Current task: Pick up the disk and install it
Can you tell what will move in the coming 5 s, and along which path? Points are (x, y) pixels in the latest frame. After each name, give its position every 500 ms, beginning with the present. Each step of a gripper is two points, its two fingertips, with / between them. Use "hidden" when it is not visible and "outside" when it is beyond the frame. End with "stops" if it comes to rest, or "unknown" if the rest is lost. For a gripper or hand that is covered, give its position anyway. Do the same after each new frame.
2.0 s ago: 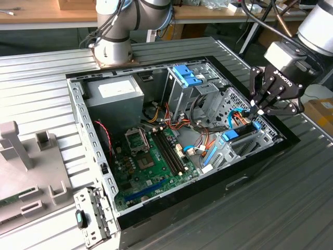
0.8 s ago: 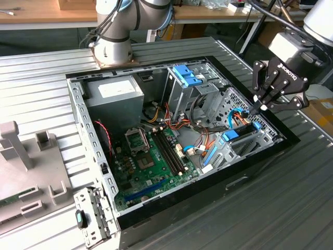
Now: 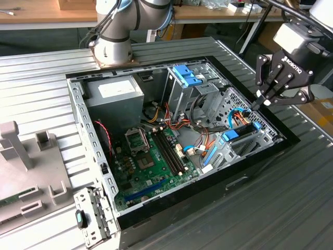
gripper: (258, 108)/(258, 108) (260, 106)/(260, 106) (259, 106)/(259, 107) (256, 104)/(262, 110) (251, 108)/(257, 115) (249, 110)/(256, 117) (250, 106)/(256, 113) (248, 106)/(254, 113) (243, 110)/(249, 117) (241, 111)/(247, 118) (236, 111)/(243, 118)

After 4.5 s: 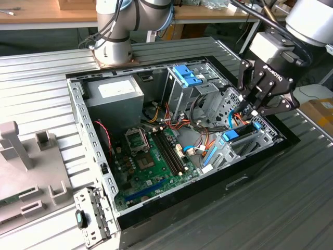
gripper: (241, 111)/(247, 118) (236, 111)/(243, 118) (237, 109)/(243, 116) (239, 109)/(246, 116) (241, 111)/(245, 115) (243, 113)/(243, 113) (241, 111)/(245, 115) (238, 106)/(250, 119) (240, 106)/(251, 118) (243, 110)/(247, 115) (244, 112)/(246, 114)

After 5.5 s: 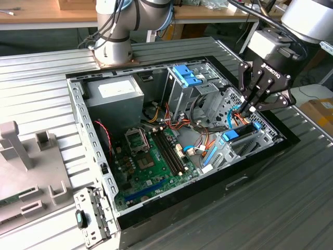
blue SATA cable: (235, 114) (234, 115) (233, 117) stops
gripper: (243, 113)/(245, 115) (242, 117)/(244, 119) (243, 120)/(245, 122) (242, 123)/(244, 125) stops

